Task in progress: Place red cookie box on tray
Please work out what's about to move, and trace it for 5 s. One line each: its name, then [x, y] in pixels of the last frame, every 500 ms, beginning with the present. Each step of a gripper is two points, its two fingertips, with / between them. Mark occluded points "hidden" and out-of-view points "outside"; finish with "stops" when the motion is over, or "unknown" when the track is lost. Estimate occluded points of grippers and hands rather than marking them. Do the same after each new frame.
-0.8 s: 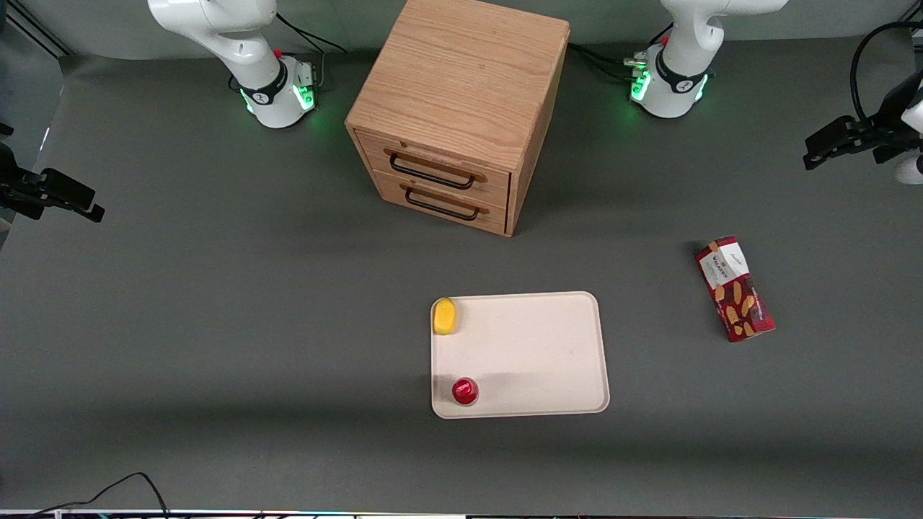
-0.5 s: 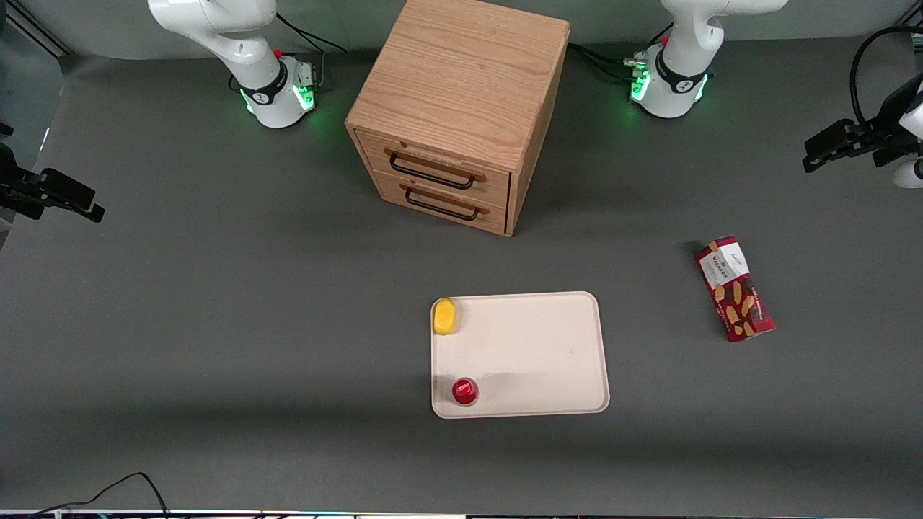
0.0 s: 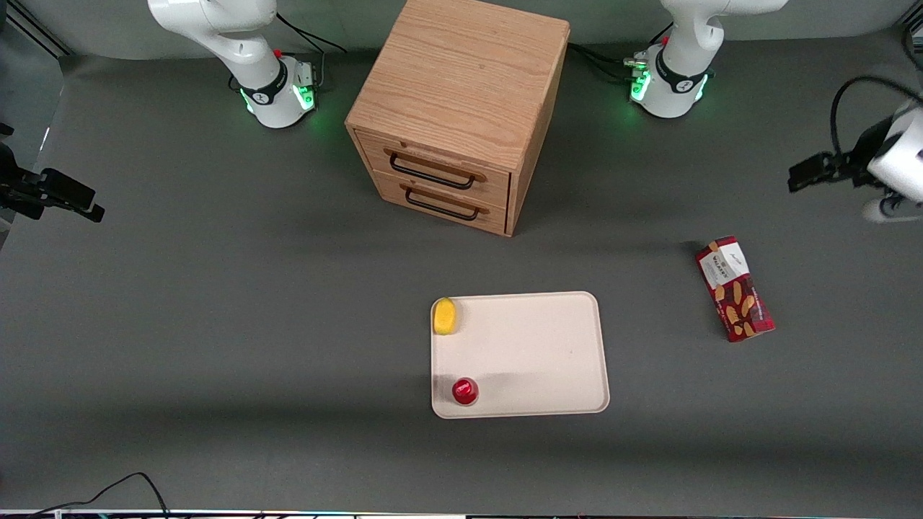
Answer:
red cookie box: [736, 290] [736, 290] [736, 290] [736, 290] [730, 283] [788, 228] [659, 260] [587, 320] [576, 339] stops
gripper: [792, 186]/[851, 180] [742, 254]/[788, 250] [726, 294]/[765, 290] [727, 298]/[745, 296] [727, 290]/[731, 290] [790, 234]/[797, 234] [666, 264]/[672, 263] [581, 334]/[585, 332] [576, 352]/[580, 350] [572, 354]/[588, 347] [586, 306]/[633, 293]

